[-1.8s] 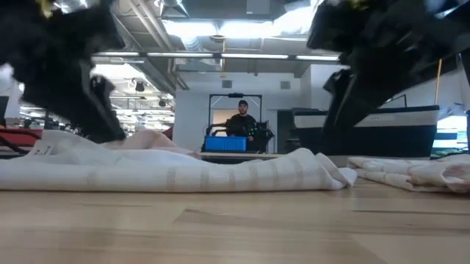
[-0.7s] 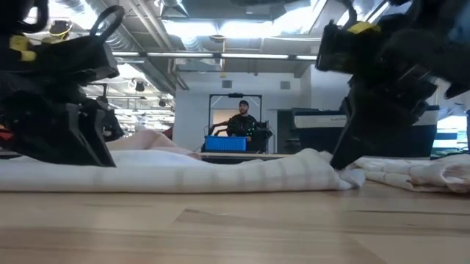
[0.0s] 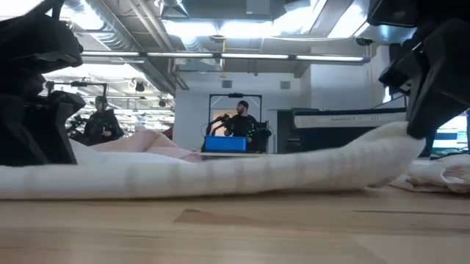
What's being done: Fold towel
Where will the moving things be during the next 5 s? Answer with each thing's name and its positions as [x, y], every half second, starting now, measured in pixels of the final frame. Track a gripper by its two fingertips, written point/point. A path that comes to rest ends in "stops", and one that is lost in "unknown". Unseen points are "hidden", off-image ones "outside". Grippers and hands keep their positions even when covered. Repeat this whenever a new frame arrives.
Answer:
white towel with beige stripes: [191, 170] [198, 180] [213, 197] [224, 202] [224, 202] [224, 202] [224, 202] [224, 202] [224, 202] [225, 198] [228, 189]
robot's left gripper: [60, 186]/[36, 195] [23, 163]/outside outside [73, 94]/[61, 89] [81, 139]/[75, 137] [63, 151]/[56, 149] [61, 150]/[60, 149] [62, 149]/[62, 149] [62, 149]/[62, 149] [63, 149]/[62, 149] [63, 126]/[63, 126]
robot's right gripper: [410, 122]/[408, 123] [284, 84]/[284, 90] [359, 186]/[339, 185] [302, 111]/[293, 113] [263, 134]/[263, 134] [293, 118]/[289, 116] [359, 157]/[356, 157] [348, 163]/[344, 165] [363, 163]/[356, 168] [354, 162]/[353, 163] [348, 120]/[347, 121]

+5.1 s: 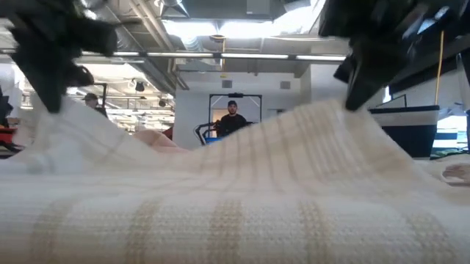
white towel with beige stripes: [229, 187] [228, 150] [235, 132] [235, 131] [235, 126] [235, 120] [234, 136] [233, 156] [231, 178] [231, 183] [231, 187]
robot's left gripper: [55, 113]/[55, 113] outside outside outside outside outside outside outside [55, 99]/[55, 99] [68, 112]/[68, 112] [81, 130]/[82, 134]
robot's right gripper: [348, 103]/[347, 103] [395, 18]/[394, 19] outside outside outside outside outside [348, 29]/[348, 29] [335, 96]/[335, 96] [329, 115]/[329, 114] [327, 129]/[330, 126]

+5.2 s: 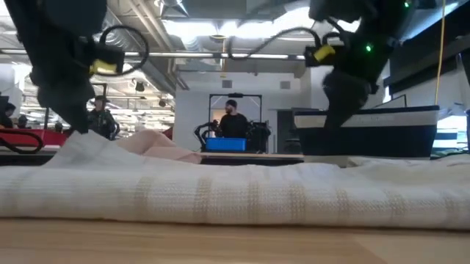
white towel with beige stripes: [231, 189] [231, 195] [231, 202] [231, 205] stops
robot's left gripper: [81, 125]/[83, 132] [65, 182]/[59, 184] [60, 115]/[46, 105] [101, 132]/[103, 135] [105, 158]/[99, 153] [96, 140]/[91, 132] [94, 141]/[93, 140] [55, 166]/[58, 169] [80, 150]/[82, 153] [56, 163]/[59, 169] [79, 123]/[77, 122]
robot's right gripper: [325, 128]/[330, 123] [292, 158]/[294, 156] [311, 144]/[302, 148] [264, 146]/[269, 144] [263, 147]/[268, 146] [263, 147]/[267, 146] [263, 147]/[267, 146] [262, 146]/[267, 145] [262, 145]/[266, 144] [262, 145]/[266, 145] [263, 123]/[267, 125]

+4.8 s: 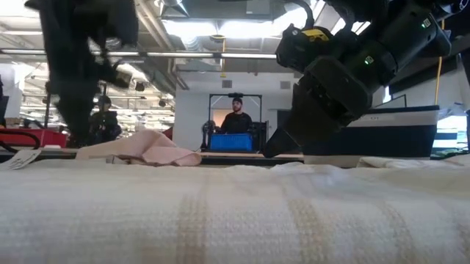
white towel with beige stripes: [231, 207] [231, 207] [231, 207] [231, 206] [230, 205] [226, 199] [218, 184] [217, 177] [218, 175] [223, 179] [227, 183]
robot's left gripper: [80, 143]/[81, 146] [53, 150]/[49, 152] [45, 171]/[40, 172] [42, 171]/[38, 172] [47, 157]/[45, 157] [42, 144]/[40, 144] [56, 132]/[56, 133] [80, 135]/[80, 136] [99, 141]/[102, 143] [91, 140]/[92, 140] [29, 177]/[20, 176]
robot's right gripper: [261, 144]/[266, 143] [284, 116]/[285, 116] [312, 143]/[306, 146] [318, 163]/[313, 163] [318, 158]/[316, 158] [320, 153]/[319, 153] [313, 130]/[313, 130] [302, 139]/[302, 139] [297, 141]/[298, 137] [291, 124]/[288, 130] [336, 157]/[324, 159]

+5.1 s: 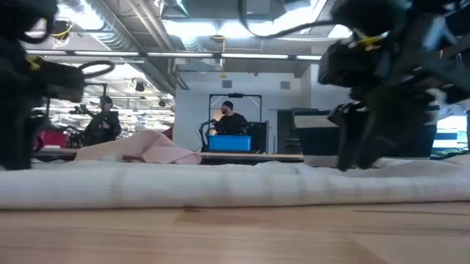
white towel with beige stripes: [228, 183] [228, 186] [228, 188] [228, 192] [229, 205] [229, 205] [229, 205] [229, 205] [223, 205] [225, 205] [222, 208]
robot's left gripper: [16, 178]/[6, 175] outside [2, 158]/outside [37, 172]/[30, 173] [64, 152]/[53, 150] [46, 137]/[28, 127] outside outside outside outside outside
robot's right gripper: [353, 158]/[336, 161] [429, 177]/[389, 180] [363, 128]/[342, 134] [307, 180]/[299, 177] [337, 171]/[326, 169] [320, 141]/[306, 143] [318, 141]/[303, 142] [350, 149]/[325, 154] [372, 144]/[338, 148] [375, 187]/[342, 179] [378, 190]/[346, 181]

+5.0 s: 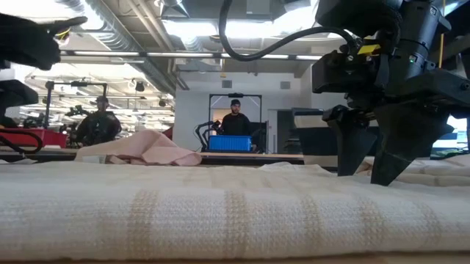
white towel with beige stripes: [222, 208] [222, 208] [220, 208] [219, 208] [220, 194] [220, 193] [219, 191] [219, 190] [211, 161] [202, 115] [207, 95]
robot's left gripper: outside outside outside outside outside outside outside outside [18, 129]/[17, 130] [94, 65]/[94, 66] [117, 44]/[117, 44]
robot's right gripper: [378, 190]/[346, 181] [378, 191]/[346, 181] [360, 165]/[329, 160] [371, 196]/[341, 186] [356, 191]/[354, 190] [360, 193]/[350, 189] [358, 192]/[352, 190] [357, 192]/[353, 190] [340, 144]/[340, 144] [314, 65]/[314, 65] [303, 56]/[303, 56]

